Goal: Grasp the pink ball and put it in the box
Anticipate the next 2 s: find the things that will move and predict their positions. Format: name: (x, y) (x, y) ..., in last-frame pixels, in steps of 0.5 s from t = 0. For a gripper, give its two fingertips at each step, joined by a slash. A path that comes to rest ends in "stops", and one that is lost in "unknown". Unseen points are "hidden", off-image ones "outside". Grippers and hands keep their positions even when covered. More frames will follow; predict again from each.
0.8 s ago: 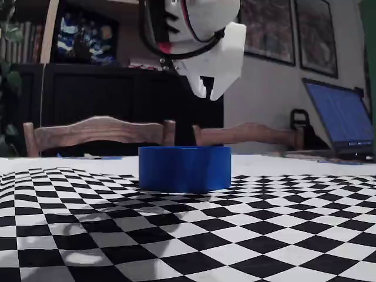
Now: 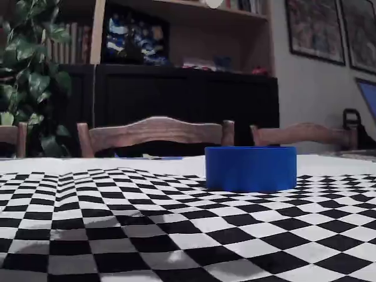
white robot gripper: (209, 5)/(214, 8) (213, 19)/(215, 21) (216, 72)/(218, 75) (219, 134)/(222, 139) (223, 196)/(225, 203)

